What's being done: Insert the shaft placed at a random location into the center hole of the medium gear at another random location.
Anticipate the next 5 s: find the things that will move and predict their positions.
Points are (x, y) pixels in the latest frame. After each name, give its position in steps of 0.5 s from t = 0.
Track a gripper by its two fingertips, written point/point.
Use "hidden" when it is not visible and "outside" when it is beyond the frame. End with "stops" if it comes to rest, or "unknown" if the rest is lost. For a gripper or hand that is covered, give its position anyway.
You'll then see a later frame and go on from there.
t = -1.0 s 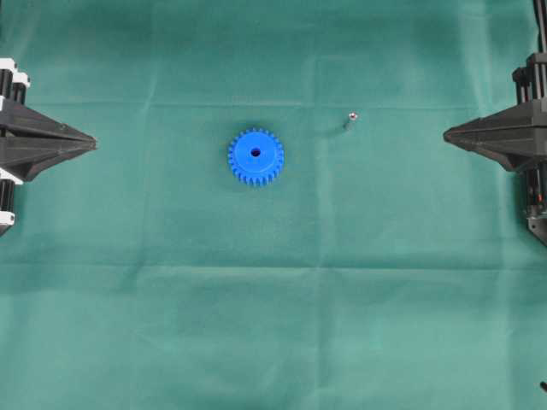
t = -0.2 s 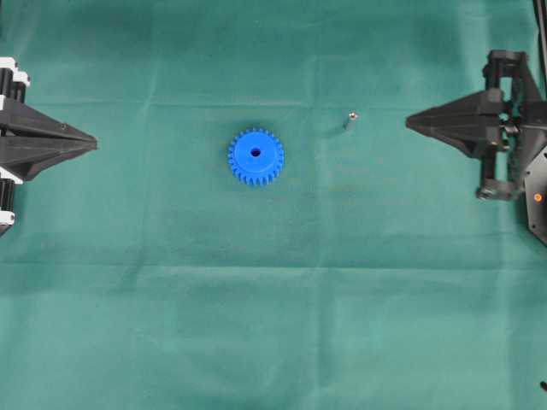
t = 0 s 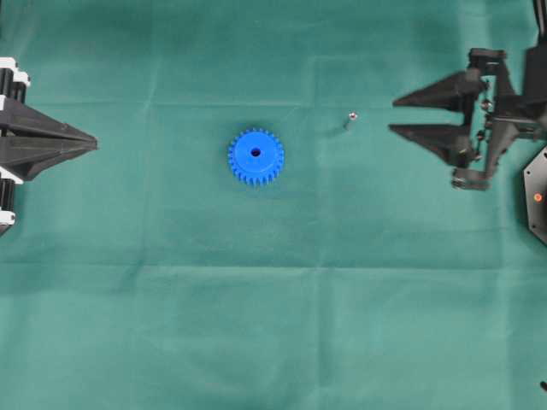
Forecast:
small metal shaft: (350, 120) (350, 120) (350, 120) (349, 115) (347, 110) (345, 105) (342, 104) (281, 124) (259, 129) (253, 136) (251, 138)
robot's right gripper: (384, 131)/(389, 96) (347, 138)/(360, 92) (336, 140)/(350, 98) (342, 122)/(344, 115) (342, 121)/(344, 114) (339, 99)/(341, 91) (336, 98)/(339, 90) (269, 119)/(271, 110) (244, 126)/(246, 117) (243, 134)/(244, 127) (240, 133)/(242, 126)

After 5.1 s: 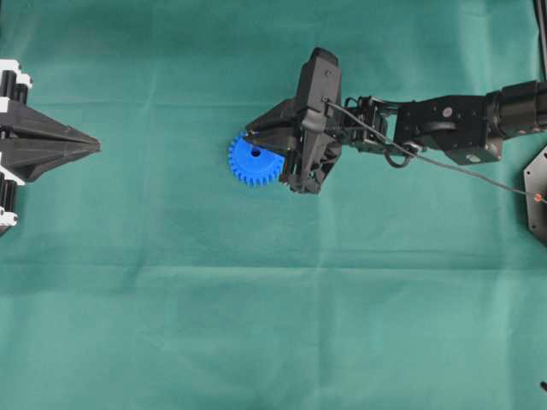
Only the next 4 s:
small metal shaft: (250, 138) (249, 148) (248, 145) (252, 142) (247, 143) (251, 140) (253, 141) (252, 146) (251, 150)
robot's right gripper: (240, 135)/(241, 127) (237, 145)/(238, 137) (236, 142)/(237, 135) (241, 136)/(243, 128) (236, 143)/(238, 135) (242, 136)/(244, 128) (241, 138)/(242, 131) (243, 145)/(244, 137) (242, 150)/(243, 143)

